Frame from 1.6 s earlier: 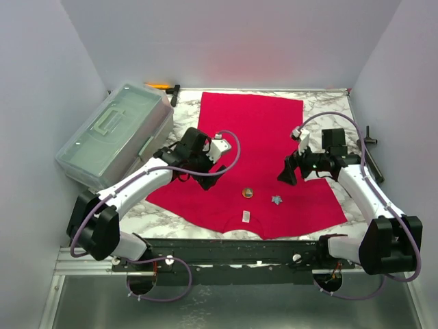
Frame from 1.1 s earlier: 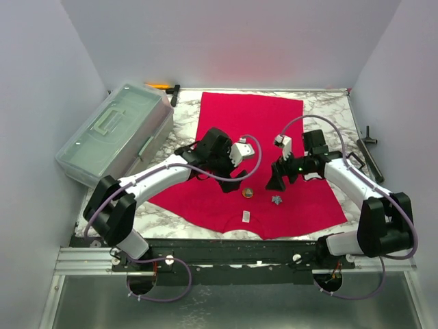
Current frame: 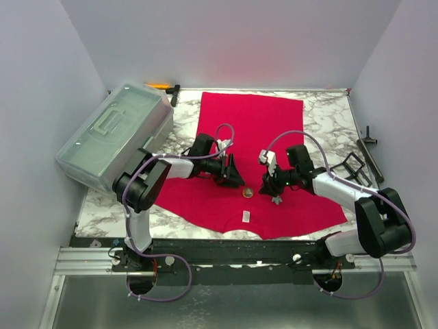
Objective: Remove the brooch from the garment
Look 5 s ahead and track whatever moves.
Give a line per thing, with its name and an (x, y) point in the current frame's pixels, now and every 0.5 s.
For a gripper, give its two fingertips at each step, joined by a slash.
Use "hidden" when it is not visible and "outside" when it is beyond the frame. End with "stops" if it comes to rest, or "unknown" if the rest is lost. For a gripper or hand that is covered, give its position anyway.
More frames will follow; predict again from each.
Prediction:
round brooch: (248, 193) (248, 193) (249, 193) (250, 193) (249, 194) hidden hidden (252, 182) (252, 181) (252, 179) (251, 175)
robot's left gripper: (239, 186)/(245, 184) (239, 190)/(244, 187) (245, 192)/(249, 189) (245, 192)/(248, 189) (246, 190)/(249, 188) (247, 189)/(249, 187) (245, 188)/(247, 186) (239, 187)/(241, 184) (238, 187)/(241, 185) (233, 185)/(236, 183) (228, 174)/(236, 174)
robot's right gripper: (259, 191)/(261, 187) (256, 196)/(258, 192) (255, 196)/(256, 192) (254, 198)/(258, 186) (247, 198)/(251, 183) (248, 193)/(253, 182) (251, 184)/(253, 180) (252, 184)/(254, 180) (253, 181)/(253, 180) (253, 179)/(253, 179) (255, 170)/(255, 170)

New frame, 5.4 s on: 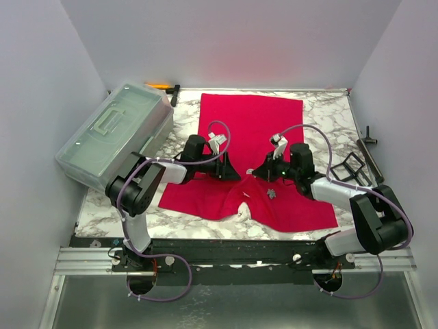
round brooch: (250, 172) (249, 172) (248, 173) (247, 172) (246, 174) (246, 175) (246, 177) (246, 182) (245, 183) (244, 185) (242, 186)
robot's left gripper: (234, 177)/(240, 178) (240, 186)/(241, 186) (233, 183)/(239, 186) (234, 169)/(238, 171) (239, 173)/(242, 175) (242, 176)/(244, 177) (244, 178)/(244, 178) (241, 184)/(241, 184) stops
robot's right gripper: (253, 172)/(253, 172) (252, 172)/(252, 172) (251, 172)/(251, 172) (251, 172)/(251, 172) (250, 173)/(250, 173) (249, 175)/(249, 175) (249, 177)/(249, 177) (248, 176)/(249, 174) (251, 182)/(251, 178) (248, 184)/(249, 181) (245, 185)/(245, 185)

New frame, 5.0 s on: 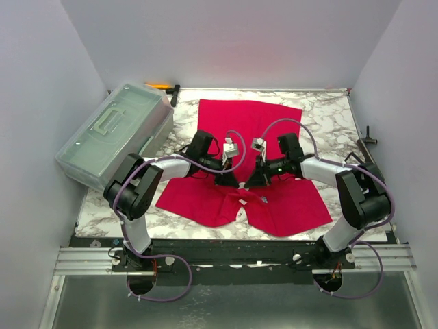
robot's left gripper: (239, 186)/(239, 186) (237, 186)/(237, 186) (237, 186)/(237, 186) (225, 170)/(234, 179) (231, 181)/(238, 185) (234, 182)/(239, 185) (237, 181)/(240, 183) (237, 182)/(240, 184) (238, 183)/(240, 184) (235, 180)/(239, 183) (230, 174)/(235, 178)

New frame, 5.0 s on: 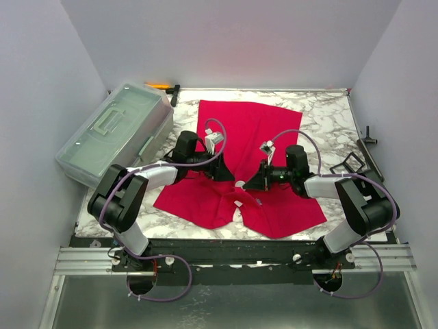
round brooch: (240, 185) (240, 184) (242, 184) (243, 180) (247, 173) (242, 167) (239, 174) (237, 178) (238, 178) (238, 179) (236, 175)
robot's left gripper: (230, 175)/(235, 178) (234, 190)/(238, 194) (236, 193)/(236, 193) (235, 194)/(235, 194) (234, 194)/(234, 194) (223, 174)/(230, 181) (229, 173)/(231, 176) (233, 174)/(234, 176) (234, 177)/(235, 179) (235, 178)/(236, 179) (233, 174)/(233, 174)
robot's right gripper: (243, 186)/(243, 186) (244, 185)/(244, 185) (245, 185)/(245, 185) (246, 180)/(246, 180) (250, 173)/(250, 173) (246, 168)/(246, 168) (241, 175)/(241, 175) (241, 178)/(241, 178) (241, 178)/(241, 178) (241, 179)/(241, 179) (242, 177)/(243, 173)

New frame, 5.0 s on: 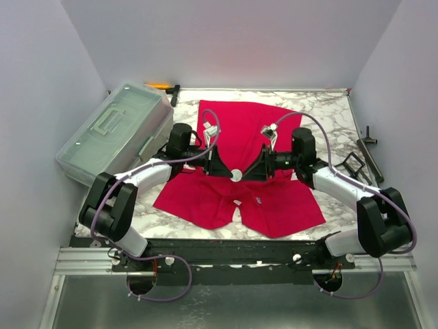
robot's right gripper: (242, 178)/(243, 173) (241, 175)/(244, 169) (238, 174)/(240, 170) (238, 171)/(239, 169) (239, 169)/(239, 169) (239, 168)/(239, 168) (238, 170)/(241, 167) (240, 170)/(242, 167) (241, 169)/(243, 168) stops

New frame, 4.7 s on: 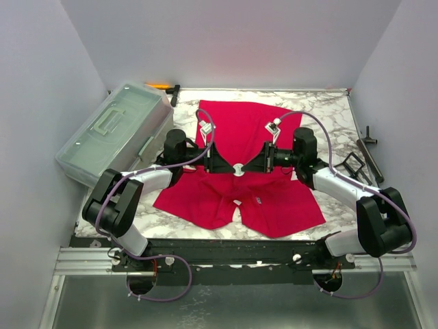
round brooch: (238, 170) (241, 170) (270, 163) hidden hidden hidden hidden hidden hidden hidden hidden
robot's left gripper: (236, 170)/(236, 170) (234, 169)/(237, 171) (221, 163)/(230, 165) (216, 168)/(227, 171) stops
robot's right gripper: (242, 168)/(242, 168) (244, 169)/(244, 169) (271, 162)/(271, 162) (334, 171)/(334, 171) (350, 180)/(350, 180) (356, 179)/(356, 179) (359, 180)/(359, 180) (359, 181)/(359, 181) (356, 185)/(358, 184) (352, 188)/(358, 183) (341, 181)/(354, 171)

